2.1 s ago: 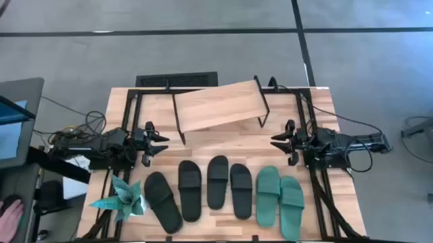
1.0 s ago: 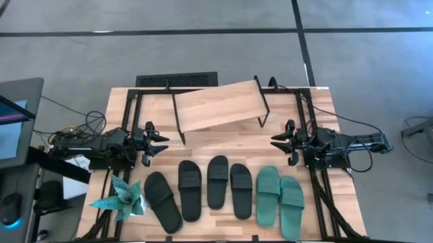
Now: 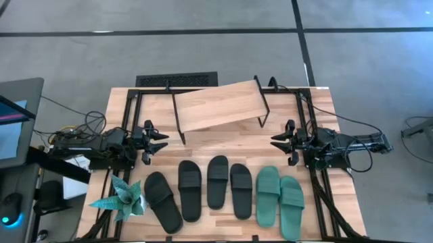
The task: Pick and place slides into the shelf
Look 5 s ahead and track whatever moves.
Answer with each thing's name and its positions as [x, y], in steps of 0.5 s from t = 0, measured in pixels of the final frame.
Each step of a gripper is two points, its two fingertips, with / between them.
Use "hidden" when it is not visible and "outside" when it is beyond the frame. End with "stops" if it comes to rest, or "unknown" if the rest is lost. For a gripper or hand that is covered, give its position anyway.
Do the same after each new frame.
robot's left gripper: [169, 137]/[169, 143] [159, 125]/[156, 129] [146, 112]/[144, 116] [163, 109]/[162, 116] [180, 107]/[180, 115] [182, 113]/[182, 121] [181, 112]/[182, 120] [181, 111]/[182, 118] [182, 112]/[183, 119] [187, 114]/[188, 121] [187, 114]/[188, 121]
robot's right gripper: [270, 143]/[270, 138] [271, 142]/[271, 137] [284, 126]/[282, 123] [305, 116]/[302, 113] [277, 131]/[276, 125] [280, 159]/[280, 154] [294, 178]/[295, 173] [294, 205]/[296, 200] [294, 211]/[296, 200] [290, 208]/[292, 198] [292, 197]/[293, 192]

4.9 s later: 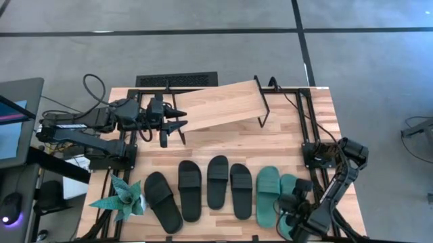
green slide sandal: [291, 207] [292, 201] [294, 202] [283, 189] [272, 168] [266, 137] [253, 112] [243, 100] [236, 100] [232, 100] [231, 99]
robot's right gripper: [291, 199]/[293, 192] [296, 192]/[296, 192] [297, 191]/[297, 191] [285, 179]/[285, 179] [274, 156]/[274, 156] [270, 125]/[270, 125] [254, 100]/[254, 100] [240, 89]/[240, 89] [233, 90]/[233, 90] stops

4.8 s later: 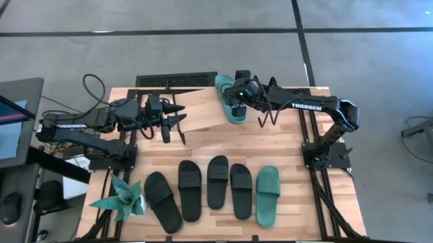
robot's right gripper: [230, 89]/[230, 89] [231, 90]/[231, 90] [232, 90]/[232, 90] [232, 91]/[232, 90] [232, 92]/[232, 89] [232, 93]/[232, 90] [233, 94]/[233, 92] [233, 94]/[233, 91] [245, 103]/[245, 100] [262, 127]/[262, 124] [272, 163]/[272, 160]

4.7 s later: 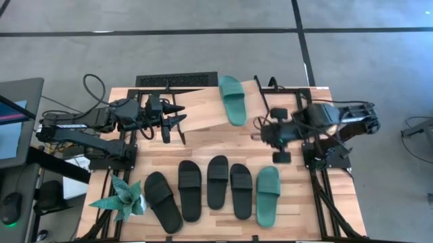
green slide sandal: [268, 196] [268, 196] [268, 196] [268, 196] [268, 196] [270, 193] [272, 190] [270, 174] [259, 148] [240, 124] [222, 112]
robot's right gripper: [266, 141]/[266, 138] [275, 175]/[274, 171] [268, 194]/[269, 191] [266, 201]/[268, 192] [265, 196]/[267, 187] [268, 185]/[268, 183] [273, 177]/[273, 177] [271, 160]/[271, 160] [261, 132]/[261, 132] [238, 107]/[238, 107] [219, 93]/[219, 93]

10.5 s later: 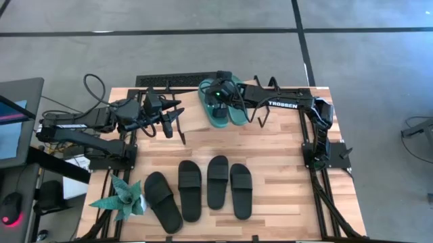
robot's right gripper: [212, 91]/[212, 91] [212, 94]/[212, 92] [212, 95]/[212, 94] [212, 97]/[212, 94] [211, 98]/[212, 95] [211, 101]/[213, 95] [213, 101]/[215, 94] [216, 97]/[218, 91] [215, 96]/[217, 88] [215, 100]/[217, 92] [215, 100]/[216, 95]

